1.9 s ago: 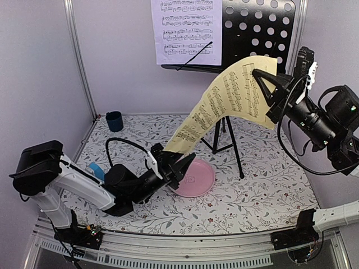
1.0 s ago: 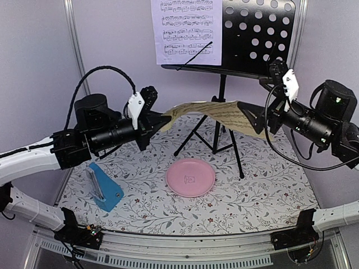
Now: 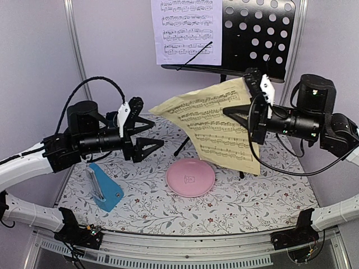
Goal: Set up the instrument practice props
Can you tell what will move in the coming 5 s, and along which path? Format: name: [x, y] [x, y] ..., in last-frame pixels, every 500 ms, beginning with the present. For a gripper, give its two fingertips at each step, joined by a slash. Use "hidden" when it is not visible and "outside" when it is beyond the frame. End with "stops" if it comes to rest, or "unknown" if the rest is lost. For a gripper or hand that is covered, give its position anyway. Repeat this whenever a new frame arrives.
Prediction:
yellow sheet music: [215, 124] [214, 106] [216, 105] [214, 59] [214, 33] [220, 32] [226, 32] [228, 31] stops
robot's left gripper: [155, 124]/[164, 143] [169, 111]/[176, 133] [191, 104]/[191, 104] [191, 39]/[191, 39] [191, 11]/[191, 11] [193, 14]/[193, 14] [200, 11]/[200, 11] [206, 15]/[206, 15] [204, 10]/[204, 10] [204, 9]/[204, 9] [207, 13]/[207, 13]
robot's right gripper: [223, 110]/[223, 110] [234, 93]/[234, 93] [236, 93]/[236, 92] [270, 65]/[283, 62] [278, 55]/[293, 59] [271, 48]/[280, 51] [267, 49]/[275, 53] [268, 52]/[270, 53] [269, 52]/[269, 52] [263, 50]/[270, 52] [264, 54]/[265, 54]

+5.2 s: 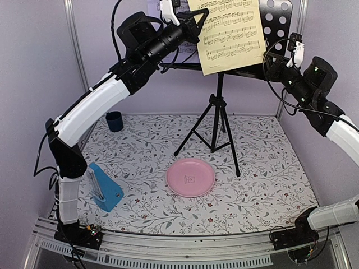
yellow sheet music: [228, 28] [233, 25] [242, 30] [248, 47] [248, 46] [248, 46] [248, 42] [247, 35] [249, 34] stops
robot's left gripper: [206, 11]/[206, 11] [214, 15]/[214, 15] [219, 16]/[221, 17] [214, 24]/[226, 28] [212, 21]/[225, 26] [212, 22]/[226, 27] [210, 23]/[225, 28] [200, 28]/[218, 34] [187, 42]/[205, 49] [180, 39]/[197, 45] [179, 41]/[197, 46]
robot's right gripper: [265, 54]/[265, 54] [260, 53]/[260, 53] [257, 54]/[258, 54] [256, 54]/[259, 54] [256, 53]/[264, 52] [268, 37]/[280, 36] [268, 16]/[283, 16] [261, 5]/[278, 5] [255, 1]/[274, 3] [255, 2]/[273, 3] [248, 3]/[265, 1]

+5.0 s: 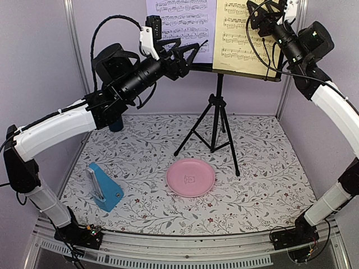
blue metronome: [104, 188] [104, 188] [104, 188] [104, 188] [104, 188] [104, 188] [104, 188] [104, 188] [106, 190] [112, 191] [133, 184]
robot's left gripper: [179, 41]/[197, 46] [179, 41]/[197, 46] [159, 61]/[180, 66] [112, 90]/[131, 88] [92, 123]/[113, 118] [89, 148]/[110, 144] [82, 158]/[103, 153] [91, 171]/[112, 174] [98, 174]/[114, 178] [102, 174]/[113, 177] [125, 165]/[136, 167]
robot's right gripper: [248, 2]/[265, 1] [250, 3]/[267, 1] [239, 23]/[259, 15] [206, 63]/[220, 42] [168, 115]/[180, 96] [145, 146]/[156, 130] [112, 169]/[124, 155] [114, 172]/[127, 158] [125, 167]/[137, 154] [129, 164]/[142, 151] [138, 161]/[150, 148]

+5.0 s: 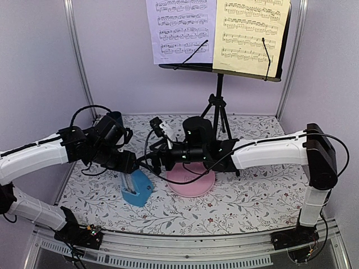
blue metronome: [135, 183] [146, 180] [146, 179] [146, 179] [146, 179] [154, 175] [175, 152] [190, 153] [193, 155] stops
robot's left gripper: [126, 165]/[138, 167] [130, 158]/[151, 160] [111, 138]/[132, 134] [108, 145]/[127, 141] [108, 142]/[126, 138] [110, 138]/[127, 136] [128, 133]/[136, 142] [151, 151]/[148, 177] [165, 154]/[163, 181] [168, 156]/[167, 179] [168, 157]/[168, 177]
robot's right gripper: [138, 161]/[151, 148] [141, 163]/[154, 148] [140, 173]/[149, 156] [134, 177]/[142, 159] [137, 178]/[142, 162] [145, 175]/[148, 161] [179, 152]/[172, 132] [201, 154]/[187, 130] [206, 155]/[189, 132] stops

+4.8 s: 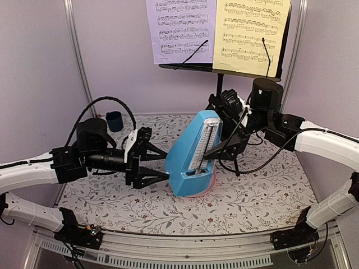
yellow sheet music: [250, 34] [250, 34] [250, 34] [250, 34] [250, 34] [250, 34] [250, 34] [250, 34] [250, 34] [250, 35] [251, 41]
blue metronome: [193, 155] [193, 155] [193, 155] [193, 155] [193, 154] [193, 154] [186, 149] [164, 157] [142, 169] [139, 176] [139, 177]
robot's left gripper: [168, 157]/[168, 177] [168, 158]/[168, 177] [168, 158]/[168, 176] [168, 158]/[168, 176] [168, 158]/[168, 176] [168, 158]/[168, 175] [164, 149]/[166, 174] [118, 119]/[135, 124] [104, 131]/[124, 129] [103, 138]/[122, 137] [113, 151]/[131, 153]
robot's right gripper: [205, 156]/[188, 132] [205, 156]/[188, 131] [205, 155]/[188, 131] [205, 155]/[188, 131] [205, 155]/[188, 131] [204, 155]/[188, 131] [200, 151]/[187, 127] [157, 153]/[159, 138] [129, 168]/[137, 154] [125, 174]/[134, 159] [129, 173]/[141, 152]

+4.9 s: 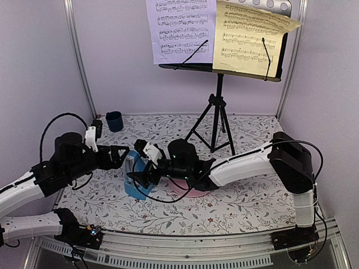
yellow sheet music: [250, 39] [254, 57] [255, 60] stops
blue metronome: [139, 177] [139, 177] [139, 176] [140, 171] [140, 145] [141, 125] [144, 120] [146, 120] stops
robot's left gripper: [111, 148]/[129, 149] [123, 163]/[142, 167] [128, 165]/[145, 170] [131, 165]/[145, 169] [124, 143]/[139, 152] [133, 112]/[152, 125] [135, 108]/[154, 121] [137, 108]/[156, 122] stops
robot's right gripper: [128, 175]/[139, 154] [156, 162]/[168, 143] [163, 170]/[173, 152] [163, 172]/[173, 153] [169, 163]/[179, 146] [160, 148]/[170, 136] [155, 140]/[165, 130] [158, 133]/[163, 128] [161, 132]/[163, 130] [160, 133]/[163, 131] [162, 134]/[162, 134]

